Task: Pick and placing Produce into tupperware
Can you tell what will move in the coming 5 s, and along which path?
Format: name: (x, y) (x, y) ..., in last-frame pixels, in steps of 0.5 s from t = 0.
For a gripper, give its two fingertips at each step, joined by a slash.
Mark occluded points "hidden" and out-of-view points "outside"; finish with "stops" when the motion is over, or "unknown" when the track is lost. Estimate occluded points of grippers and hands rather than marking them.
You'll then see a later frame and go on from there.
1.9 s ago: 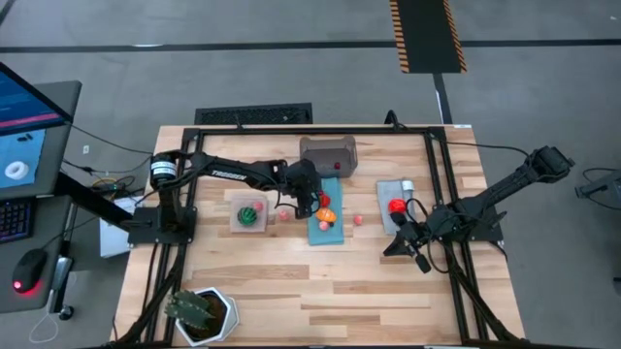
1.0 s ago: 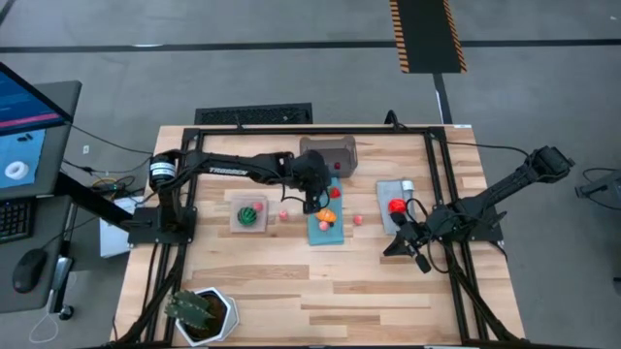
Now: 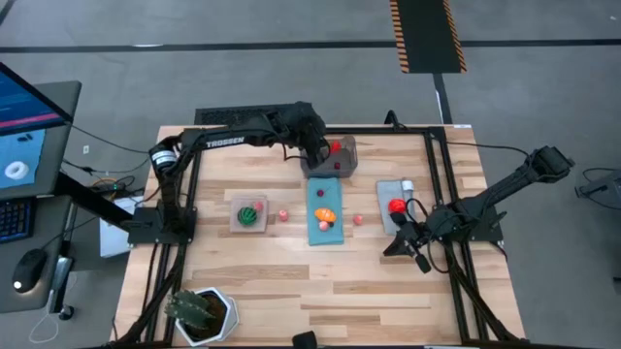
robot's left gripper: (326, 145)/(326, 145) (323, 143)/(323, 143) (323, 143)/(324, 145) (328, 161)/(330, 165) (332, 180)/(333, 184) (327, 185)/(328, 190) (325, 189)/(327, 193) stops

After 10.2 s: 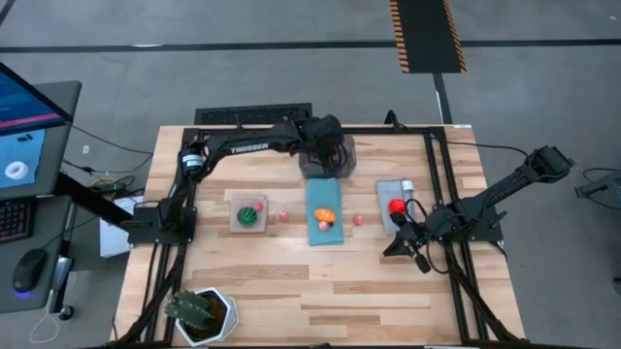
robot's left gripper: (334, 152)/(334, 152) (331, 148)/(333, 150) (326, 170)/(329, 176) (333, 209)/(334, 218) (327, 207)/(326, 215) (295, 203)/(296, 211) (285, 210)/(286, 218) (282, 203)/(284, 214) (283, 206)/(285, 221) stops

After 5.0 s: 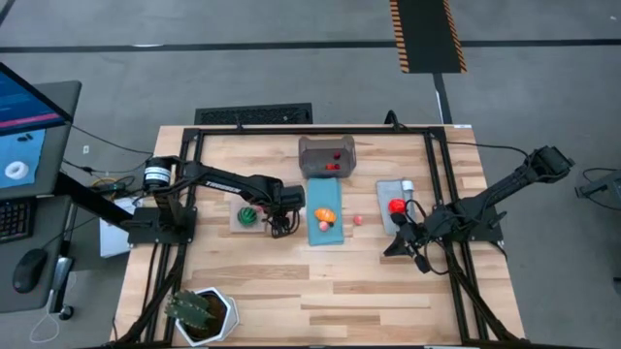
robot's left gripper: (282, 210)/(284, 222) (284, 209)/(285, 216) (297, 192)/(298, 199) (311, 154)/(314, 160) (313, 151)/(316, 156) (311, 145)/(316, 152) (315, 155)/(321, 166) (316, 193)/(321, 206) (321, 215)/(322, 230) (337, 208)/(337, 222) (340, 210)/(340, 224)

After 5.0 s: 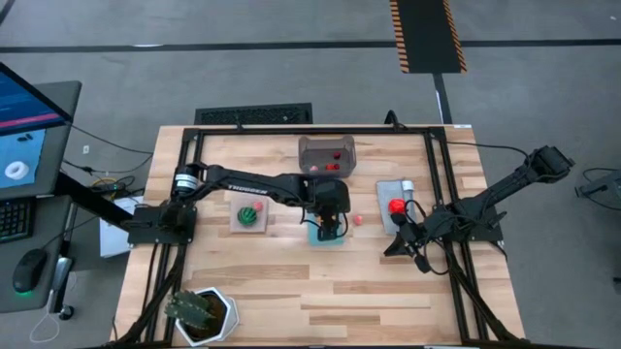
robot's left gripper: (340, 210)/(340, 224) (348, 207)/(346, 223) (329, 214)/(321, 233) (282, 189)/(278, 206) (262, 199)/(258, 215) (252, 208)/(247, 224) (251, 204)/(249, 218) (251, 210)/(247, 224) (250, 223)/(245, 237) stops
robot's right gripper: (385, 255)/(384, 253) (385, 255)/(384, 253) (374, 237)/(374, 234) (383, 195)/(382, 192) (380, 186)/(380, 184) (376, 186)/(377, 184) (368, 209)/(370, 206) (361, 224)/(366, 212) (357, 225)/(361, 212) stops

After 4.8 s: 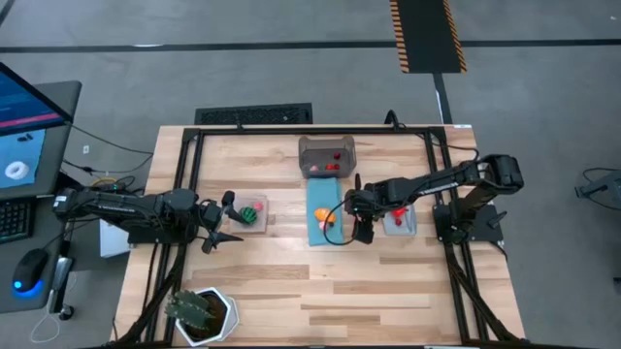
small pink peach: (358, 220) (358, 220) (356, 220) hidden hidden hidden hidden (327, 153) (324, 146) hidden (331, 150)
robot's right gripper: (355, 226)/(359, 213) (355, 227)/(358, 214) (355, 229)/(358, 216) (353, 228)/(356, 217) (353, 225)/(354, 220) (346, 222)/(347, 217) (327, 196)/(328, 190) (326, 150)/(329, 145) (319, 149)/(322, 145) (323, 155)/(329, 146) (346, 177)/(353, 167)

